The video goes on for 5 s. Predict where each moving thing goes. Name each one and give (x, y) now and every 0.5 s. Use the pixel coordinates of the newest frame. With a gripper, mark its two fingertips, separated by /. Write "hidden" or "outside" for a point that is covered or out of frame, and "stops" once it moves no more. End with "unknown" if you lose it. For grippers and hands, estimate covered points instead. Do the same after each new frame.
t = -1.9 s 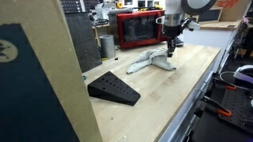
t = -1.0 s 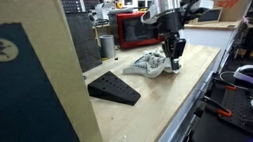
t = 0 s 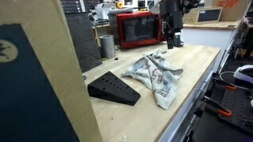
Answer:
white patterned towel: (157, 75) (157, 75) (157, 75) (157, 75) (157, 75) (157, 74) (159, 73) (164, 71) (168, 70) stops
gripper: (170, 49)/(177, 46) (169, 44)/(168, 43) (172, 50)/(165, 52) (174, 55)/(167, 60) (173, 58)/(168, 61) (170, 59)/(170, 59) (173, 56)/(173, 56) (191, 47)/(191, 48) (204, 45)/(203, 45) (207, 43)/(203, 44) (202, 36)/(192, 40)

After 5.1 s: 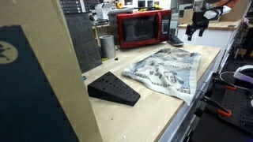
gripper: (199, 36)/(190, 40) (182, 37)/(176, 42) (172, 38)/(169, 44) (165, 40)/(163, 47) (159, 45)/(159, 52) (157, 47)/(158, 53) (156, 49)/(157, 50) (156, 48)/(156, 48) (154, 45)/(154, 45) (153, 50)/(153, 51) (150, 41)/(150, 42)

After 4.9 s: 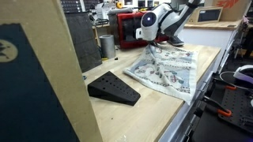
gripper: (150, 44)/(150, 44) (149, 38)/(152, 42) (147, 34)/(149, 44) (148, 40)/(148, 49) (143, 57)/(139, 63) (139, 63)/(135, 66) (139, 64)/(138, 64) (137, 67)/(137, 67) (135, 71)/(135, 71) (131, 71)/(131, 71) (131, 72)/(131, 72)

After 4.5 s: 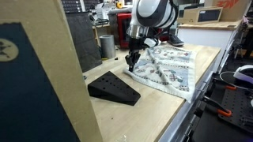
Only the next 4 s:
gripper: (131, 71)/(131, 71) (131, 72)/(131, 72) (127, 74)/(127, 74) (122, 75)/(122, 75) (123, 61)/(123, 61) (156, 43)/(154, 45) (174, 37)/(169, 40) (182, 27)/(177, 29) (189, 7)/(182, 8)

